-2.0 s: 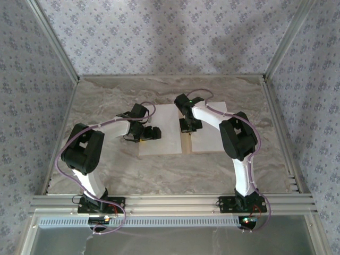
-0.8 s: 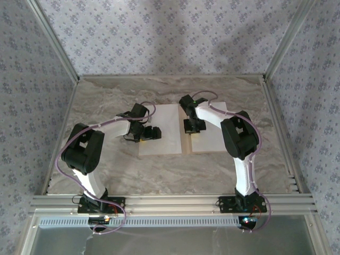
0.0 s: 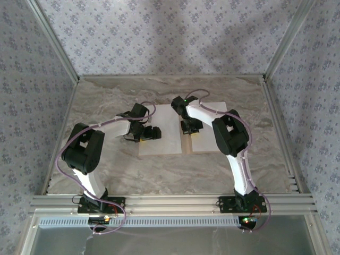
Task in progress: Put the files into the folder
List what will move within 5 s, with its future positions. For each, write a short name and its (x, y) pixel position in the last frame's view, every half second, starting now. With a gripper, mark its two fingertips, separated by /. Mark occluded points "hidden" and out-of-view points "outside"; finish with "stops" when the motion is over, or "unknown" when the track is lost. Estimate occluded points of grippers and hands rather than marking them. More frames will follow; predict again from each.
robot's right gripper: (195, 133)/(195, 133) (195, 133)/(195, 133) (192, 127)/(193, 127) (190, 124)/(192, 124) (188, 126)/(192, 126) (188, 126)/(191, 126) (189, 127)/(191, 127) (190, 129)/(191, 129) (190, 131)/(192, 131) stops

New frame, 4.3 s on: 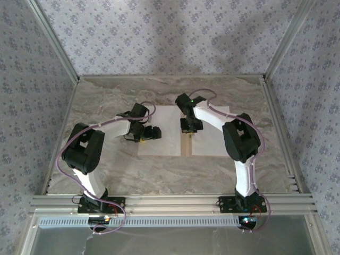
robot's left gripper: (146, 140)/(159, 138) (146, 140)/(159, 138) (146, 140)/(159, 138) (146, 140)/(159, 138) (146, 140)/(159, 138) (146, 140)/(159, 138) (146, 140)/(159, 138) (146, 140)/(159, 137) (134, 137)/(150, 134) (131, 161)/(144, 156) (136, 158)/(144, 154)
robot's right gripper: (190, 132)/(191, 132) (190, 134)/(191, 133) (191, 133)/(191, 133) (192, 134)/(192, 134) (191, 134)/(192, 134) (191, 135)/(191, 135) (191, 134)/(191, 134) (189, 126)/(194, 126) (207, 120)/(214, 123) (221, 132)/(228, 137) (221, 135)/(227, 139)

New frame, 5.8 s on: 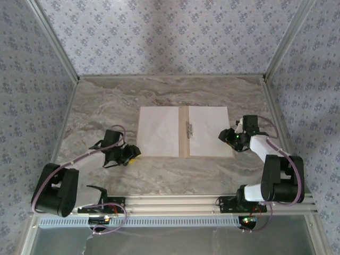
tan folder with metal clip: (184, 132) (184, 132) (184, 132) (178, 129) (162, 126) (163, 128) (168, 127) (170, 129) stops
white paper sheets: (210, 131) (210, 131) (210, 132) (203, 132) (180, 130) (173, 133) (173, 133) hidden hidden hidden hidden
robot's left gripper: (135, 158)/(140, 154) (136, 158)/(139, 155) (137, 152)/(139, 150) (131, 141)/(131, 141) (119, 129)/(119, 129) (128, 126)/(128, 126) (153, 129)/(161, 132) (176, 125)/(191, 128) (105, 117)/(125, 112) (84, 136)/(103, 129) (92, 128)/(110, 124)
robot's right gripper: (220, 138)/(226, 142) (218, 138)/(225, 143) (218, 138)/(224, 143) (215, 127)/(221, 131) (211, 125)/(217, 129) (211, 125)/(217, 129) (211, 125)/(218, 129) (218, 123)/(226, 128) (227, 119)/(244, 126) (229, 126)/(246, 130) (228, 124)/(246, 126)

